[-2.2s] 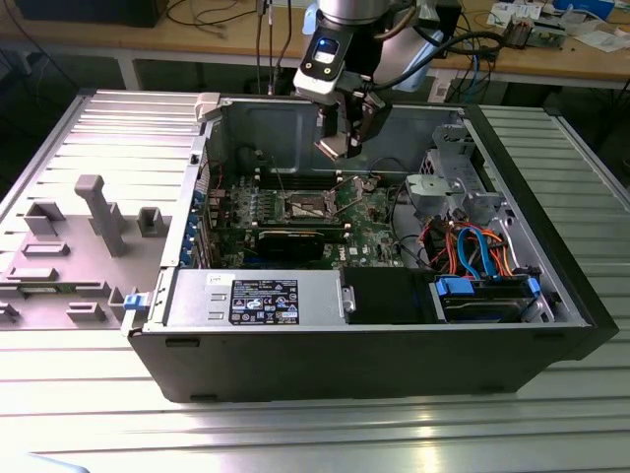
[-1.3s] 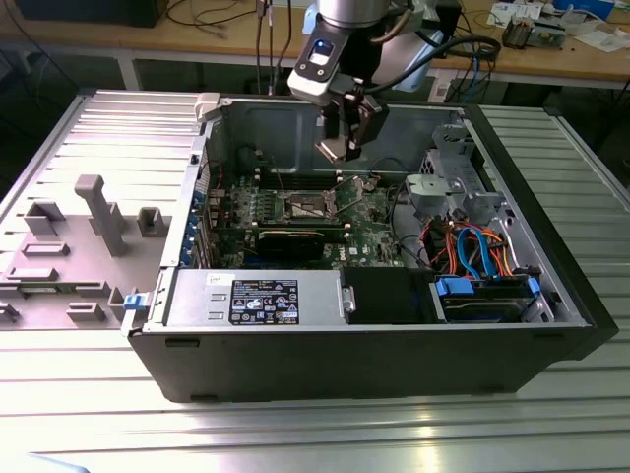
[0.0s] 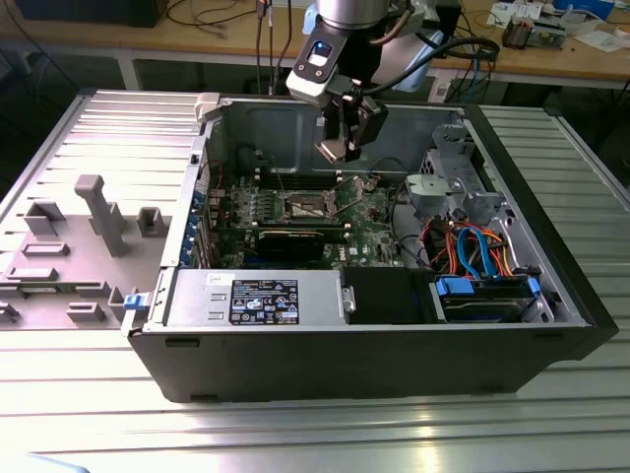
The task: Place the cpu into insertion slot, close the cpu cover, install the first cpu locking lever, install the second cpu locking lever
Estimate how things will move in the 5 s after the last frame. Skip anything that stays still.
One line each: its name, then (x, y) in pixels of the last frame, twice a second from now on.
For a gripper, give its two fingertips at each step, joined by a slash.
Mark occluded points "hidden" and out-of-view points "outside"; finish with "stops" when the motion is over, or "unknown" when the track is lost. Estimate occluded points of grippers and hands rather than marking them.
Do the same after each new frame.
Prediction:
square silver CPU: (336, 149) (336, 151) (336, 152) (336, 152) (335, 152) (335, 153) (335, 154) (335, 155) (334, 159) (333, 163) (332, 166)
gripper: (348, 165)/(332, 146) (348, 166)/(332, 148) (348, 167)/(332, 148) (348, 167)/(332, 148) (348, 167)/(332, 148) (347, 168)/(333, 149) (347, 170)/(333, 151) (346, 171)/(333, 151) (346, 173)/(333, 153) (343, 179)/(332, 160) (341, 182)/(333, 162)

